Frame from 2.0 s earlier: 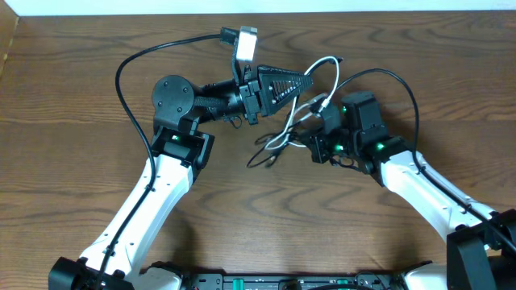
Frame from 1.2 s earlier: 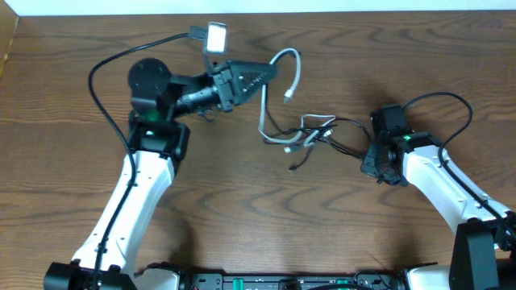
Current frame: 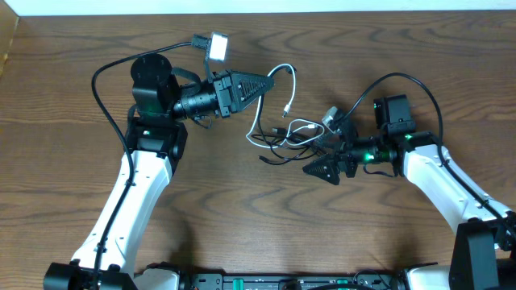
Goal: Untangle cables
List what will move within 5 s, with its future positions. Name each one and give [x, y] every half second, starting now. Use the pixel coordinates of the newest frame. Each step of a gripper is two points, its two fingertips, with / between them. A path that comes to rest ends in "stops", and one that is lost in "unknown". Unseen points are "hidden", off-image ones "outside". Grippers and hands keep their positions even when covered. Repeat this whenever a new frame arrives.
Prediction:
white cable: [280, 115] [276, 112] [282, 131] [288, 154] [303, 174] [297, 182] [297, 182] [297, 182] [295, 179] [288, 164] [284, 151]
black cable with large USB plug: [285, 124] [285, 125] [298, 146] [313, 170] [319, 180] [319, 177] stops
thin black cable: [293, 144] [289, 143] [326, 152] [370, 162] [389, 159] [365, 131] [363, 136] [362, 138] [364, 142] [367, 149] [369, 153]
robot's left gripper: [272, 81]/[272, 81] [272, 82]/[273, 83] [270, 96]/[271, 96] [238, 118]/[239, 118] [241, 104]/[250, 104] [320, 157]/[326, 164] [342, 179]/[352, 187] [343, 178]/[352, 185] [339, 183]/[339, 183] [304, 125]/[305, 126] [301, 109]/[302, 110]
robot's right gripper: [304, 168]/[316, 144] [287, 157]/[287, 157] [330, 136]/[330, 136] [421, 144]/[421, 144] [438, 133]/[438, 133] [382, 86]/[382, 86] [378, 96]/[378, 96] [375, 99]/[375, 99] [380, 104]/[380, 104] [382, 114]/[421, 119] [335, 134]/[364, 121]

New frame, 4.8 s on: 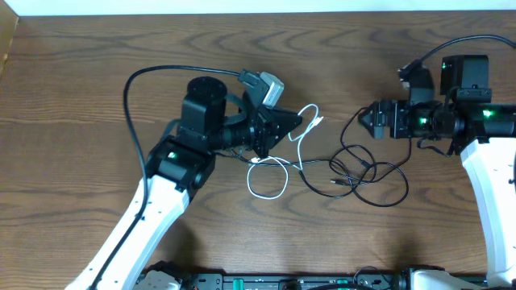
white cable: [284, 156] [284, 145] [285, 139] [285, 139] [282, 139] [281, 135] [308, 124] [355, 122] [416, 111] [398, 97] [377, 87]
black cable with large USB plug: [319, 175] [319, 175] [319, 175] [319, 175] [319, 175] [320, 175] [321, 173] [327, 173] [371, 180] [381, 184] [389, 188]
thin black cable: [368, 153] [371, 153] [373, 153] [373, 152] [374, 151] [374, 151] [371, 151] [369, 151] [390, 155] [399, 159] [406, 161]
robot's left gripper: [301, 117]/[302, 118] [300, 107]/[301, 109] [293, 104]/[294, 105] [292, 105]/[293, 106] [283, 99]/[284, 100] [255, 96]/[259, 99] [253, 107]/[261, 110] [270, 131]/[277, 133] [280, 140]/[287, 143] [312, 161]/[318, 166] [331, 177]/[337, 183]
robot's right gripper: [358, 118]/[394, 117] [308, 151]/[330, 129] [285, 155]/[300, 129] [274, 152]/[286, 125] [282, 147]/[282, 147] [301, 150]/[301, 150] [325, 133]/[325, 133] [397, 127]/[397, 127] [453, 118]/[453, 118] [419, 95]/[419, 95] [385, 58]/[385, 58]

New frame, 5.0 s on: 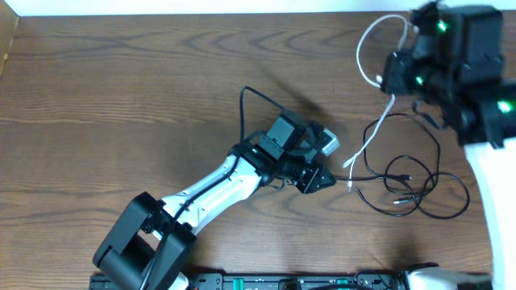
white cable: [377, 87] [366, 69] [371, 51] [398, 67] [450, 109] [503, 177] [505, 205] hidden hidden hidden hidden
black cable with large USB plug: [389, 188] [389, 158] [388, 145] [374, 159] [366, 168] stops
thin black cable: [406, 161] [399, 153] [395, 148] stops
robot's left gripper: [331, 177]/[337, 183] [332, 179]/[338, 185] [328, 176]/[334, 182] [327, 175]/[334, 181] [329, 165]/[336, 171] [331, 161]/[338, 167] [331, 161]/[338, 167] [333, 159]/[339, 165] [333, 159]/[339, 165] [332, 159]/[339, 165] [296, 128]/[305, 133]
robot's right gripper: [385, 58]/[385, 58] outside outside [408, 57]/[408, 57] [477, 85]/[477, 85] outside outside outside outside outside [513, 111]/outside

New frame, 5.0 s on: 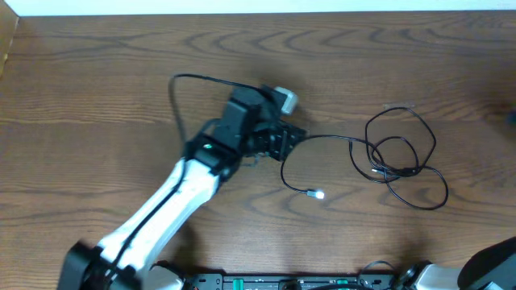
black cable with large USB plug: [366, 168] [366, 168] [366, 168] [366, 168] [314, 164] [307, 167] [300, 170] [296, 172] [297, 172] [274, 169] [289, 177]
thin black cable: [395, 148] [395, 148] [395, 148] [395, 148] [319, 139] [315, 143] [310, 146] [307, 148] [307, 147] [306, 142] [277, 152]
robot's left gripper: [296, 128]/[305, 133] [249, 138]/[260, 139] [241, 148]/[251, 148] [241, 150]/[252, 150] [238, 153]/[253, 154] [265, 149]/[282, 154] [290, 133]/[303, 143] [289, 119]/[303, 131] [301, 121]/[302, 122] [296, 117]/[297, 118] [265, 124]/[266, 126]
robot's right gripper: [513, 111]/outside [428, 119]/[462, 149] [412, 155]/[441, 185] [400, 166]/[412, 178] [340, 143]/[340, 143] [312, 136]/[312, 136] [317, 138]/[317, 138] [326, 139]/[326, 139] [327, 139]/[327, 139] [324, 152]/[341, 155] [316, 163]/[336, 162]

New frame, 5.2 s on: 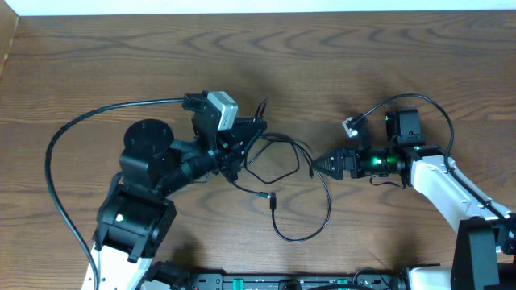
black cable with large USB plug: [295, 180] [295, 180] [295, 180] [296, 178] [302, 170] [359, 138] [407, 137] [437, 143] [431, 142] [406, 115] [444, 93]
thin black cable: [265, 155] [265, 155] [264, 154] [263, 154] [263, 156] [289, 139] [296, 129] [295, 125] stops
robot's left gripper: [265, 121]/[266, 123] [266, 115]/[268, 116] [259, 121]/[260, 122] [255, 126]/[257, 128] [249, 134]/[250, 135] [244, 123]/[245, 123] [192, 104]/[197, 103] [207, 106]/[214, 105] [251, 121]/[260, 124] [269, 130]/[280, 137] [266, 143]/[278, 149]
robot's right gripper: [313, 164]/[330, 162] [300, 172]/[318, 165] [291, 164]/[312, 153] [292, 168]/[304, 162] [308, 147]/[308, 147] [364, 106]/[364, 106] [460, 96]/[460, 96] [454, 98]/[454, 98] [449, 101]/[449, 101] [426, 84]/[426, 84] [449, 61]/[449, 61]

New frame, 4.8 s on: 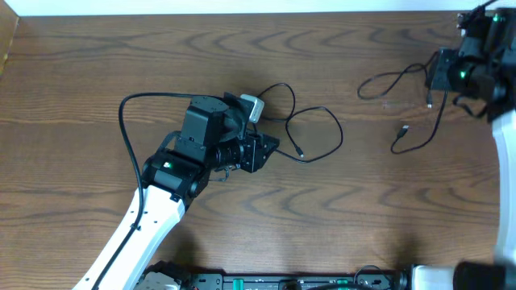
black cable with large USB plug: [410, 100] [497, 82] hidden hidden hidden hidden hidden hidden hidden hidden hidden
robot's left gripper: [266, 137]/[279, 142] [274, 150]/[286, 158] [281, 146]/[293, 154] [283, 136]/[295, 145] [286, 134]/[298, 141] [288, 133]/[300, 141] [288, 134]/[300, 141] [288, 134]/[300, 141] [289, 138]/[301, 145] [289, 140]/[300, 147] [291, 141]/[303, 149]
robot's right gripper: [434, 64]/[434, 64] outside outside outside outside outside outside outside outside outside outside

